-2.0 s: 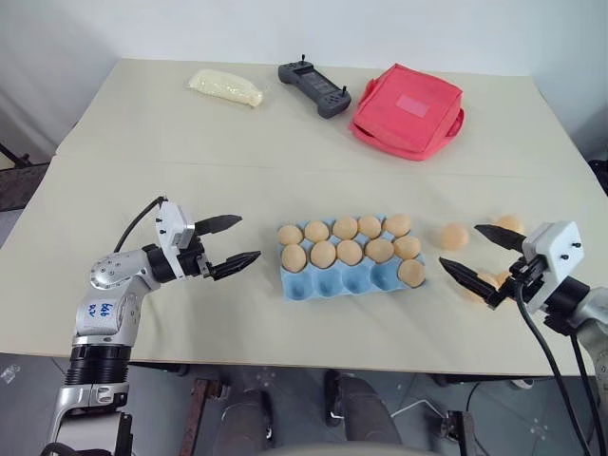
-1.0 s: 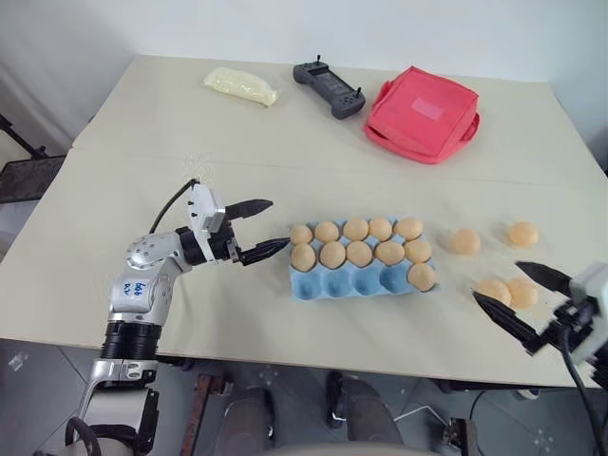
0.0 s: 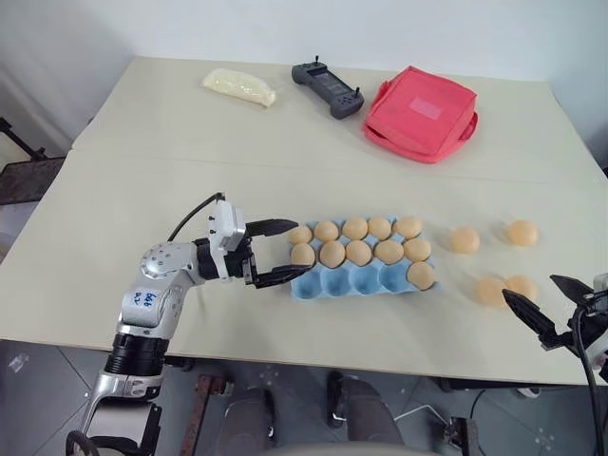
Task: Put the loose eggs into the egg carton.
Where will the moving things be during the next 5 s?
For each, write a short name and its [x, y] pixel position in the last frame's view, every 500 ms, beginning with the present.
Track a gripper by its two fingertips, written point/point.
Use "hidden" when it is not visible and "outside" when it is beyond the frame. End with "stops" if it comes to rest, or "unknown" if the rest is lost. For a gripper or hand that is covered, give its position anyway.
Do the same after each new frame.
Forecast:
brown egg: [491, 292] [490, 291] [488, 291] [484, 293] [475, 282] [467, 267] [447, 246] [387, 261] [392, 274] stops
left gripper: [299, 224]/[313, 267] [297, 229]/[311, 272] [296, 233]/[311, 276] [296, 233]/[311, 276] [296, 231]/[310, 274] [294, 230]/[309, 273] [295, 224]/[310, 268] [284, 245]/[295, 287] [274, 253]/[285, 296] stops
right gripper: [502, 290]/[550, 276] [461, 294]/[500, 276] [462, 291]/[500, 274] [455, 292]/[492, 275] [448, 280]/[479, 266] [443, 264]/[464, 252] [427, 240]/[441, 229] [366, 257]/[378, 243] [367, 266]/[387, 242] [397, 278]/[424, 249] [500, 314]/[538, 292]

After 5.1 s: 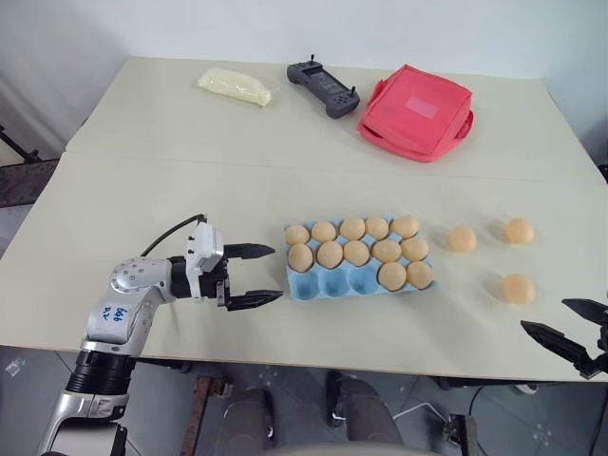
brown egg: [518, 289] [512, 286] [504, 283] [478, 278] [382, 268] [363, 271] stops
right gripper: [521, 321]/[561, 301] [507, 307]/[543, 291] [489, 291]/[517, 278] [455, 277]/[476, 265] [362, 273]/[376, 253] [340, 277]/[360, 244] [365, 274]/[388, 241] [449, 287]/[480, 262] [486, 278]/[525, 259] [462, 251]/[500, 236] [435, 231]/[467, 221]

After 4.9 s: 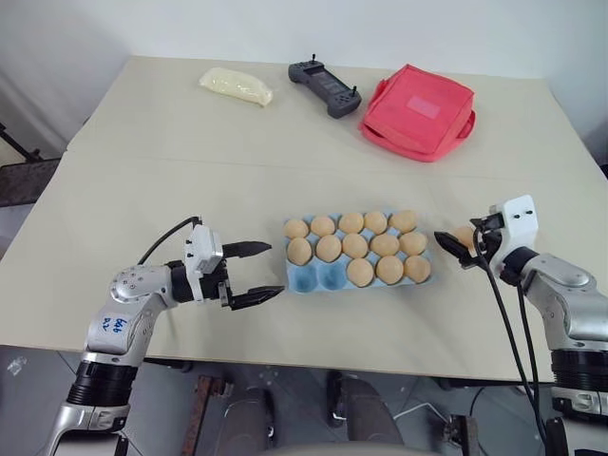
brown egg: [464, 238] [456, 233] [374, 247] [330, 264] [329, 274] [330, 274] [331, 274] [331, 274] [331, 274] [323, 273] [321, 273]
left gripper: [273, 246]/[285, 288] [272, 244]/[285, 285] [267, 244]/[280, 284] [263, 247]/[276, 287] [261, 247]/[276, 287] [263, 245]/[276, 285] [257, 248]/[270, 289] [252, 238]/[267, 280] [252, 232]/[270, 275] [259, 235]/[274, 278] [261, 234]/[277, 276]
right gripper: [434, 232]/[469, 220] [436, 229]/[460, 221] [353, 251]/[371, 232] [310, 268]/[327, 245] [333, 271]/[359, 240] [451, 271]/[489, 254] [503, 256]/[548, 249] [497, 224]/[542, 222] [490, 204]/[531, 207] [484, 206]/[521, 209] [486, 211]/[516, 215]

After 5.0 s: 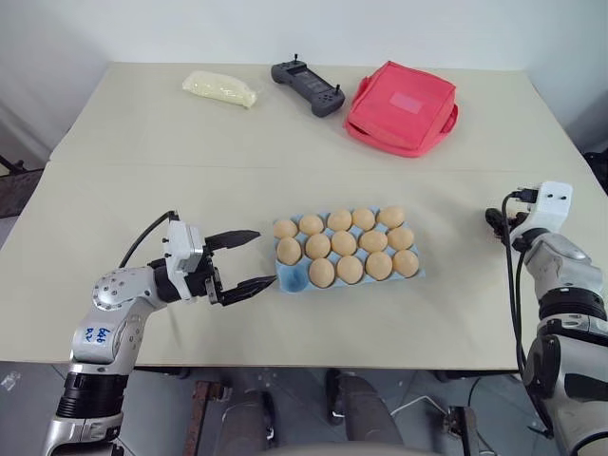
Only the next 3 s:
brown egg: [509, 224] [486, 180] [382, 227] [322, 252] [292, 264] [293, 269] [294, 274]
left gripper: [261, 234]/[277, 276] [258, 235]/[275, 277] [254, 235]/[269, 276] [241, 255]/[256, 295] [235, 251]/[252, 290] [239, 234]/[258, 273] [243, 217]/[264, 256]
right gripper: [486, 211]/[516, 215] [458, 172]/[482, 167] [348, 230]/[360, 215] [294, 259]/[302, 241] [277, 272]/[286, 251] [335, 267]/[350, 240] [393, 262]/[413, 228]

